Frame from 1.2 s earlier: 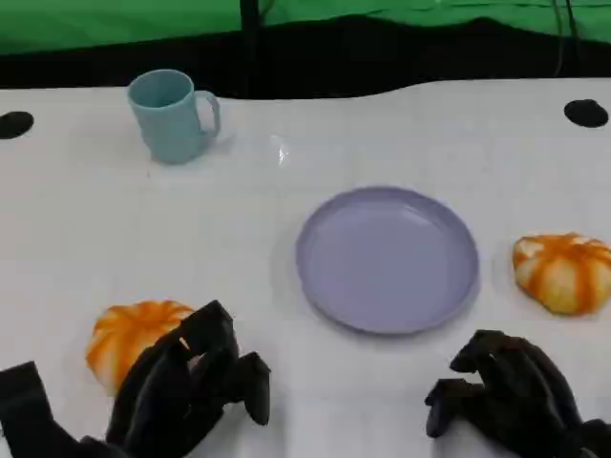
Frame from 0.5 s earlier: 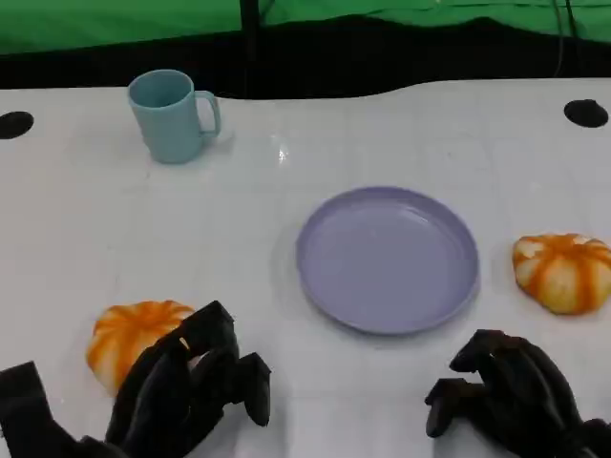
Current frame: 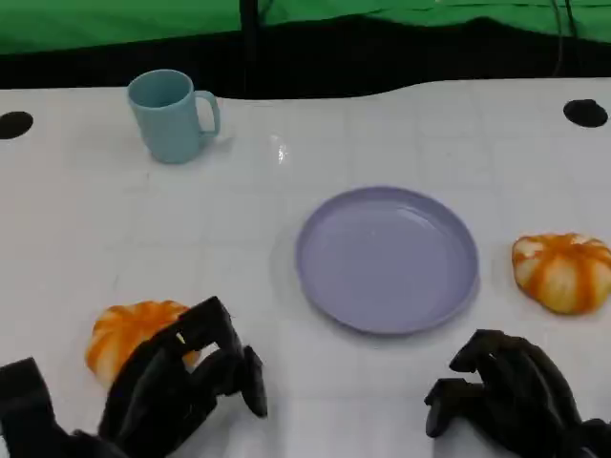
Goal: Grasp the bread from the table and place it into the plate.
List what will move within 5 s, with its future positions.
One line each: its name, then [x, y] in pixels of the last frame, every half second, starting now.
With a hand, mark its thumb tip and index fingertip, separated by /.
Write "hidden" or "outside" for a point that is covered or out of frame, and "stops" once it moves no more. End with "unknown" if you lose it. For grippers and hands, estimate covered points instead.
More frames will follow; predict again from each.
orange-striped round bread: [143, 348] [143, 348] [143, 348] [143, 348] [143, 348] [143, 348] [145, 336] [146, 324] [148, 312] [202, 273] [255, 234]
left black robot hand: [261, 413]/[238, 353] [232, 359]/[256, 300] [194, 381]/[221, 294] [156, 403]/[186, 289] [146, 411]/[174, 301] [144, 415]/[167, 317] [149, 395]/[166, 311] [154, 375]/[165, 305] [158, 355]/[164, 300] [209, 320]/[217, 262] [260, 285]/[269, 225]

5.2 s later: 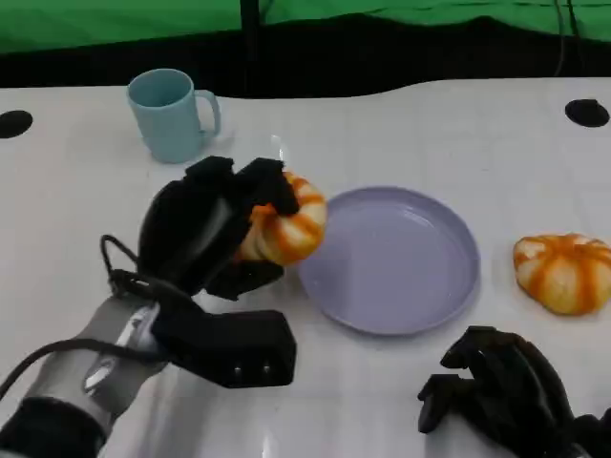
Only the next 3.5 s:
orange-striped round bread: [277, 219] [346, 218] [378, 224] [377, 235] [372, 245] [369, 252] stops
left black robot hand: [280, 271]/[290, 210] [344, 266]/[358, 208] [372, 269]/[397, 213] [364, 270]/[400, 209] [348, 267]/[395, 195] [329, 280]/[373, 204] [305, 318]/[326, 250] [280, 355]/[280, 296]
right black robot hand: [425, 428]/[445, 363] [426, 430]/[446, 363] [427, 430]/[446, 364] [427, 431]/[446, 364] [427, 432]/[447, 365] [428, 434]/[447, 367] [429, 437]/[449, 370] [430, 440]/[451, 374]

